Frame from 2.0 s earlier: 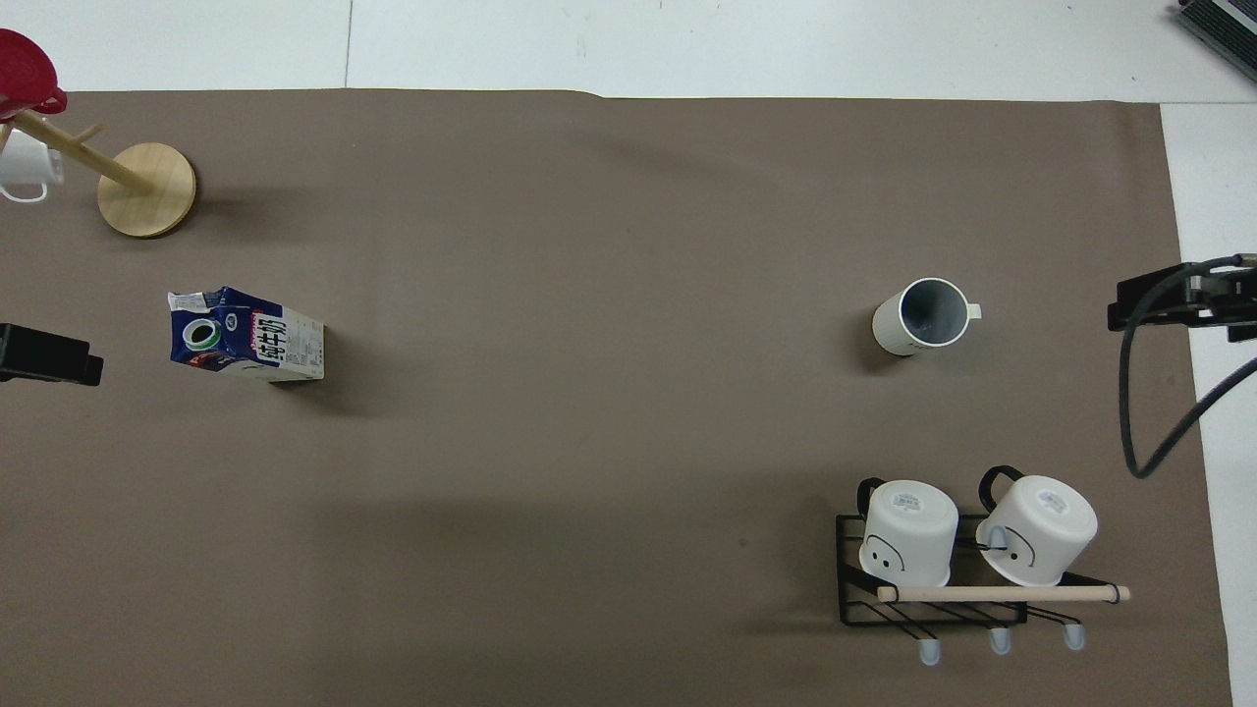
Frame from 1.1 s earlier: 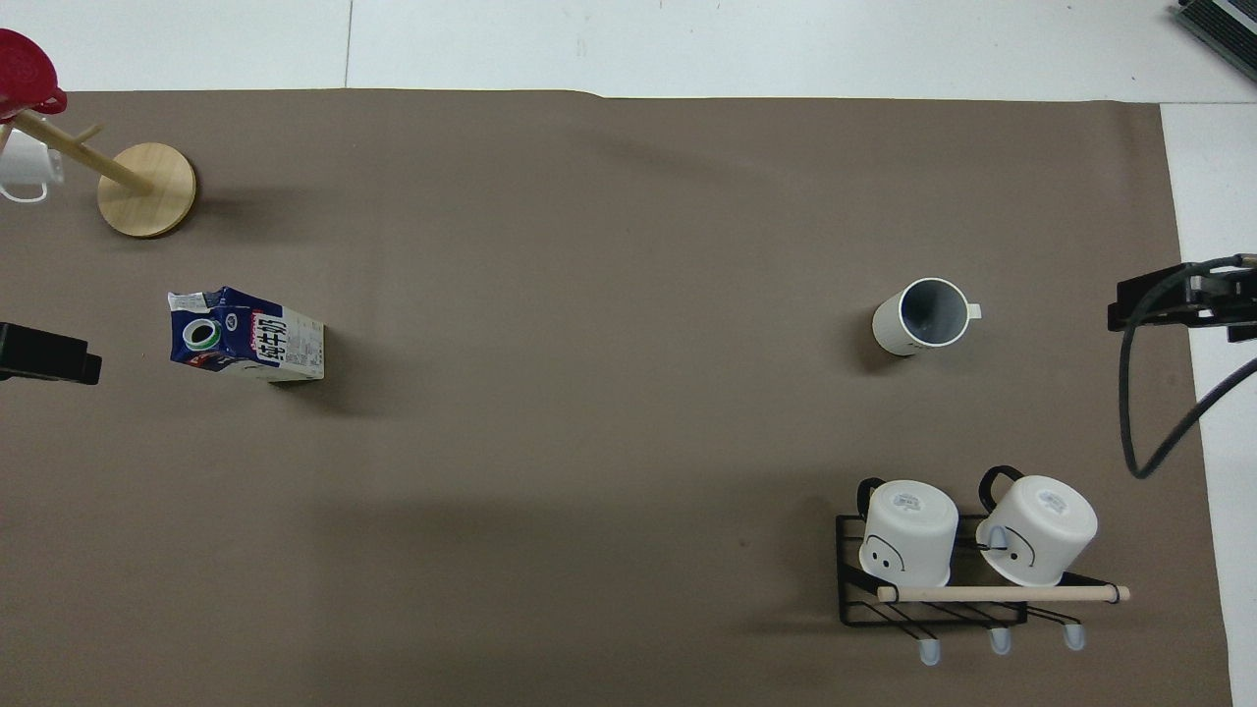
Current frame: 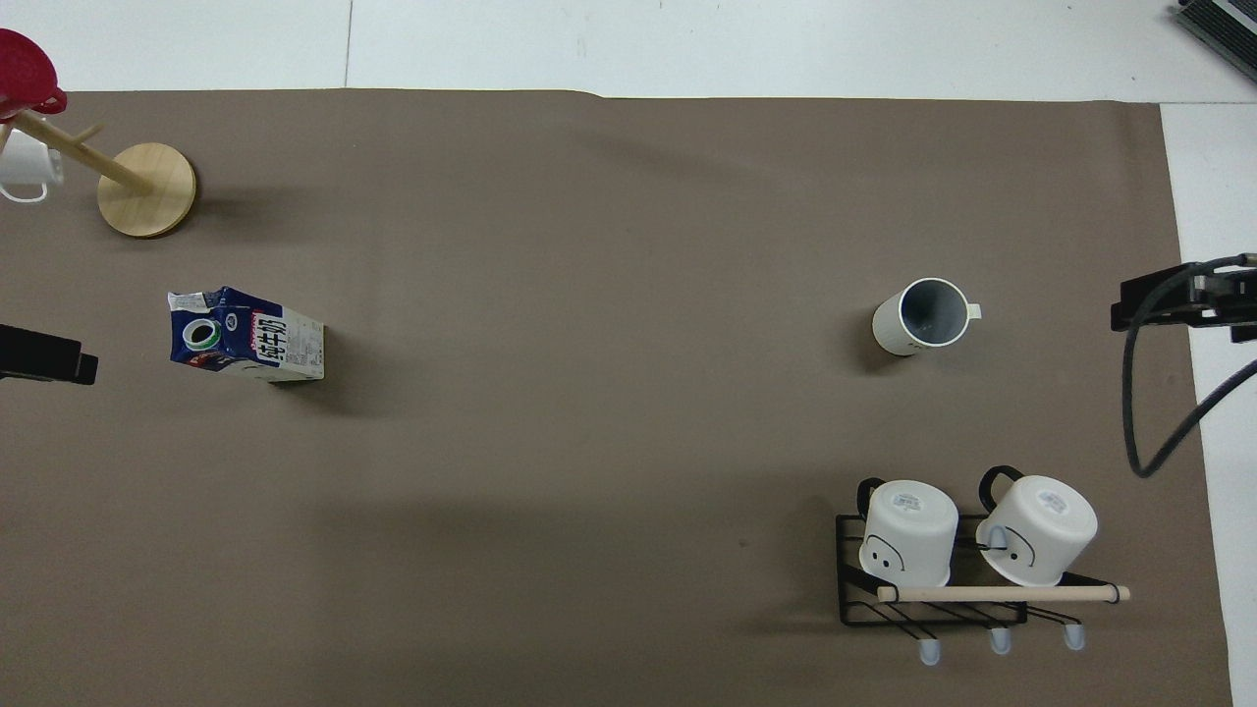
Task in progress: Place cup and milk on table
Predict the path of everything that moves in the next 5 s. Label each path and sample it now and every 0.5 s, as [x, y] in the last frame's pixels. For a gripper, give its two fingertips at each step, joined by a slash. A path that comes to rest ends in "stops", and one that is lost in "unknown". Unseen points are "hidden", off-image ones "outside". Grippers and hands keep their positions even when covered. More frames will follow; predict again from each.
robot's right gripper: [1237, 328]/[1123, 317] [1236, 328]/[1122, 317] [1236, 328]/[1122, 317] [1234, 317]/[1121, 307] [1223, 300]/[1111, 290] [1149, 287]/[1050, 275] [1073, 324]/[990, 292] [1043, 340]/[970, 299] [1019, 354]/[954, 313] [985, 352]/[939, 318] [960, 342]/[950, 334]

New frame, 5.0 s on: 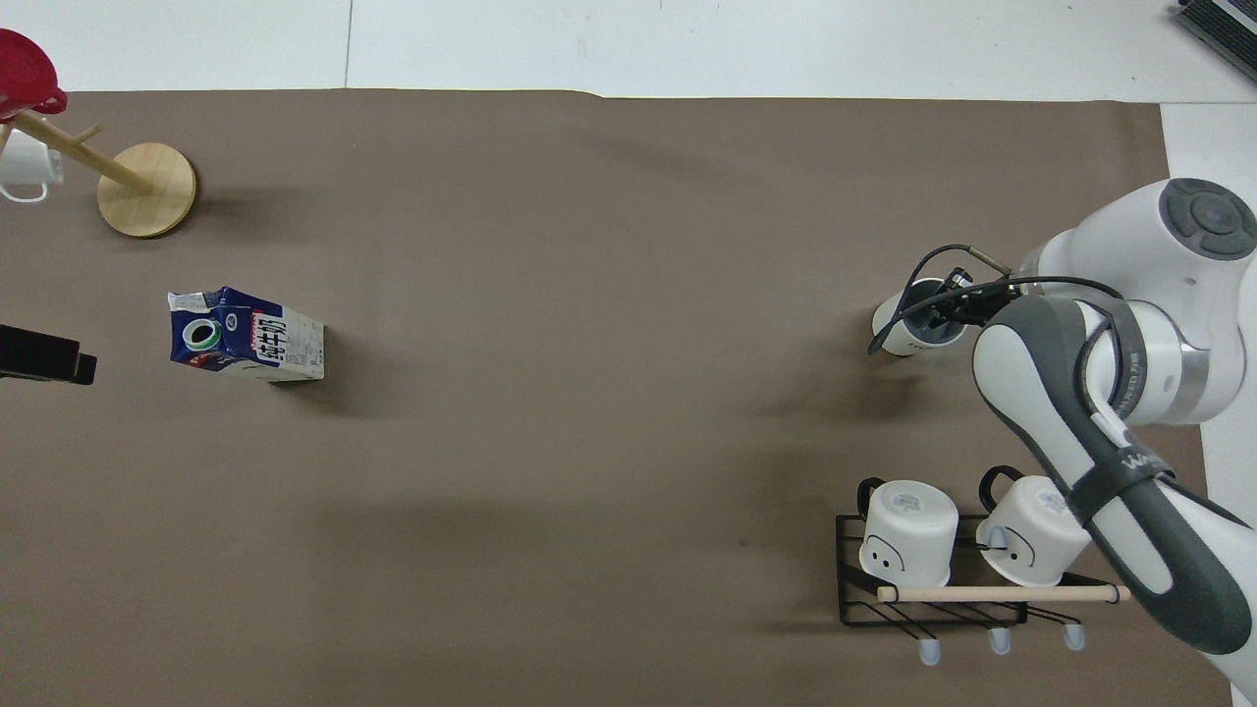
white cup with grey interior: [921, 316] [903, 300] [792, 298] [716, 309] [652, 328] [641, 337] [643, 346] stops
robot's left gripper: [74, 367]/outside [74, 367]/outside [74, 367]/outside [74, 367]/outside [74, 367]/outside [74, 367]/outside [76, 367]/outside [87, 376]/outside [203, 369]/[99, 360] [214, 351]/[123, 342] [235, 348]/[149, 340]
robot's right gripper: [960, 342]/[950, 334] [926, 314]/[924, 312] [808, 319]/[806, 317] [726, 346]/[723, 344] [670, 355]/[667, 353] [670, 361]/[666, 357] [679, 366]/[659, 345] [766, 347]/[702, 291] [973, 324]/[893, 276] [1169, 341]/[1070, 308] [1249, 353]/[1131, 330]

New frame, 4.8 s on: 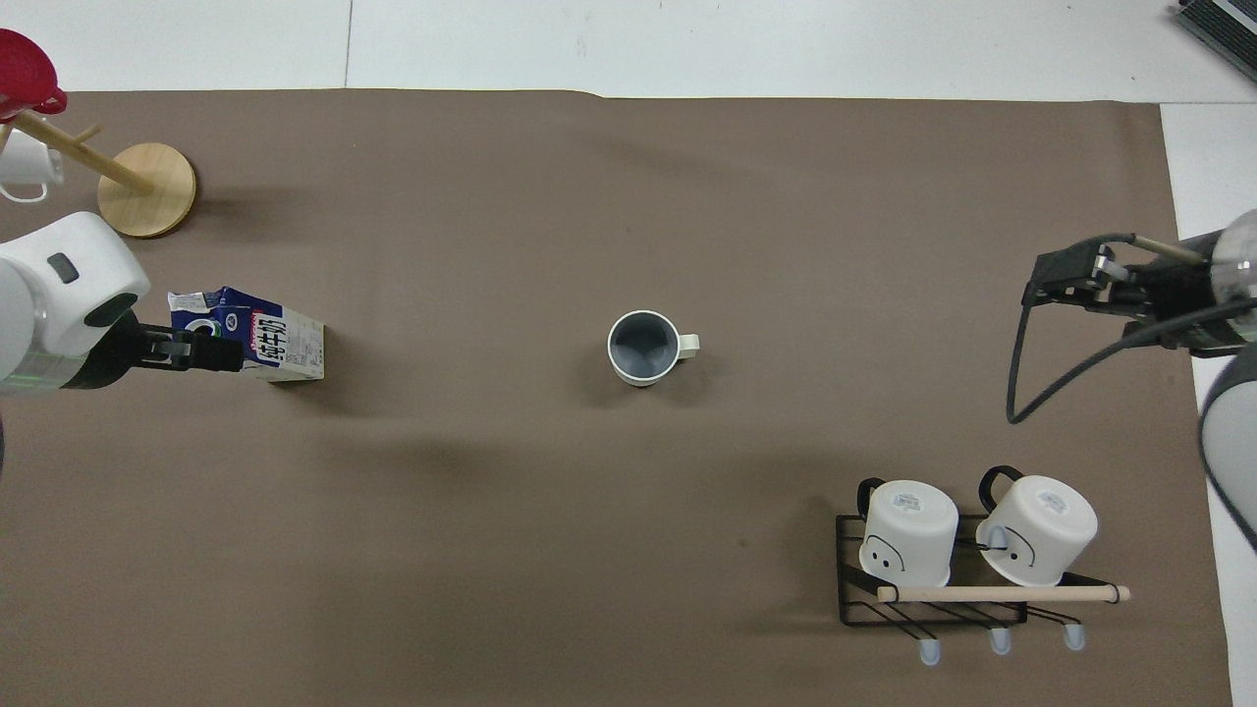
blue and white milk carton: [245, 336] [245, 336] [245, 335] [244, 334] [249, 336] [261, 330] [396, 337] [465, 356] stops
robot's left gripper: [228, 349]/[142, 341] [235, 344]/[152, 336] [228, 339]/[169, 334] [220, 338]/[175, 334] [222, 336]/[182, 333] [222, 319]/[181, 319] [403, 337]/[363, 340] [450, 355]/[410, 357] [455, 351]/[416, 353] [472, 347]/[399, 351] [459, 338]/[369, 346]

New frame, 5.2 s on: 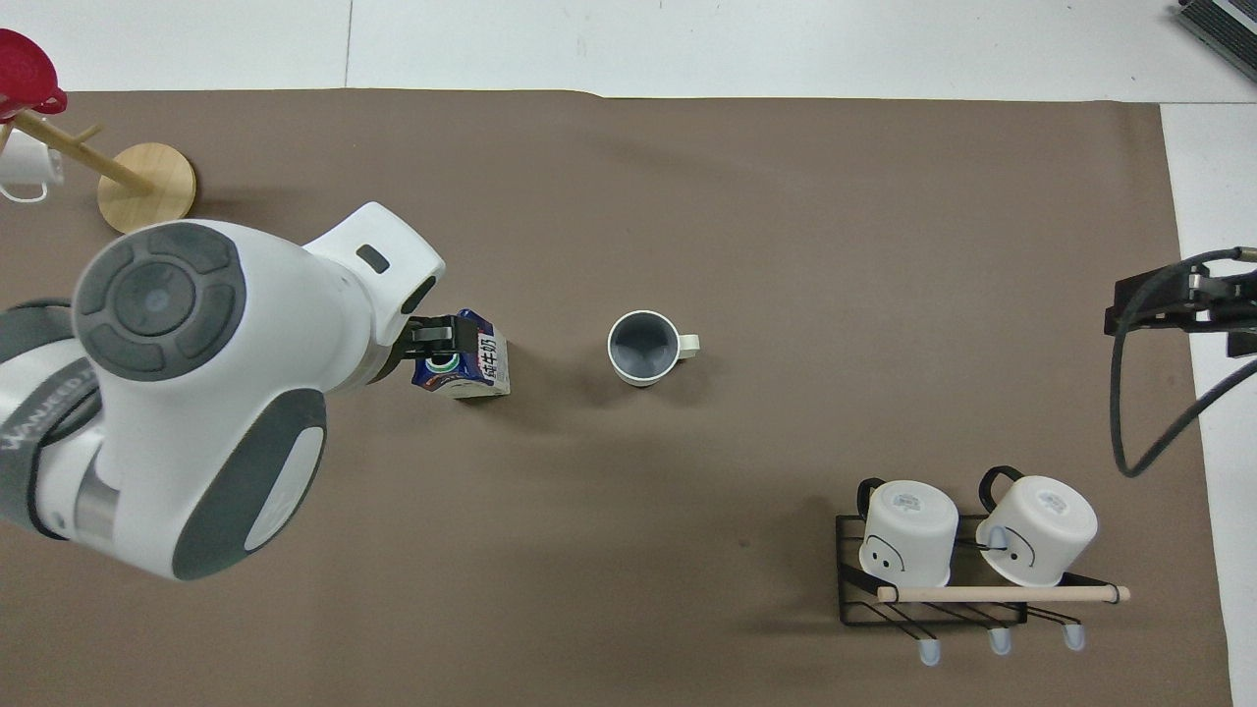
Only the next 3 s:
robot's left gripper: [436, 337]/[342, 342] [300, 338]/[198, 337] [185, 366]/[71, 366] [155, 364]/[38, 367] [155, 364]/[38, 367] [142, 363]/[24, 368] [143, 363]/[25, 368]

